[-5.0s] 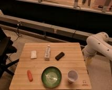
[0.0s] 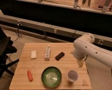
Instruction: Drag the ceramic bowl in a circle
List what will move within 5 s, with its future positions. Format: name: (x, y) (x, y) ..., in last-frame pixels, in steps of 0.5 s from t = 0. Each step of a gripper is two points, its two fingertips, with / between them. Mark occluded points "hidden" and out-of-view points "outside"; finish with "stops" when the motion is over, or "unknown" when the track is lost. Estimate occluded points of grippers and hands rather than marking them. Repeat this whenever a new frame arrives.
robot's right gripper: (80, 66)/(71, 55) (79, 67)/(69, 55) (77, 66)/(66, 57) (75, 67)/(63, 59) (73, 67)/(60, 62) (72, 69)/(58, 64) (70, 70)/(56, 66) (68, 70)/(55, 67) (67, 70)/(54, 67) (64, 69)/(51, 68) (63, 73)/(51, 71)

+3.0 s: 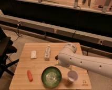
green ceramic bowl: (51, 77) (51, 77) (51, 77) (51, 77) (51, 77) (51, 77) (51, 77) (51, 77) (51, 77) (51, 75) (51, 74)
robot's right gripper: (70, 70)/(56, 66) (68, 70)/(55, 67) (67, 70)/(54, 67) (64, 69)/(51, 68) (63, 73)/(51, 71) (63, 75)/(52, 73) (63, 75)/(52, 72) (64, 74)/(52, 72) (62, 74)/(54, 73) (58, 74)/(56, 74) (58, 73)/(57, 73)

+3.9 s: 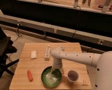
green ceramic bowl: (51, 77) (51, 76) (51, 74) (50, 72) (50, 71) (50, 69) (49, 67) (49, 67) (49, 66) (48, 66) (48, 65)
robot's right gripper: (62, 74)/(54, 73) (59, 74)/(56, 74) (57, 73)/(56, 73) (57, 72)/(56, 72) (58, 71)/(57, 71) (58, 70)/(58, 70) (59, 69)/(58, 69) (59, 68)/(58, 68) (59, 68)/(58, 68) (58, 67)/(57, 67) (58, 66)/(57, 66)

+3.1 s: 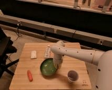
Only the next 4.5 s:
green ceramic bowl: (49, 67) (49, 67) (49, 66) (48, 66) (48, 65) (48, 65) (47, 65) (47, 64) (47, 64) (46, 63)
white plastic bottle: (47, 53) (47, 53) (47, 53) (47, 53) (47, 52) (47, 52) (46, 52) stops
robot's right gripper: (59, 69)/(58, 69) (59, 68)/(59, 68) (59, 68)/(58, 67) (58, 67)/(57, 67) (58, 66)/(57, 66) (57, 65)/(56, 65) (57, 65)/(56, 65) (56, 65)/(56, 65) stops

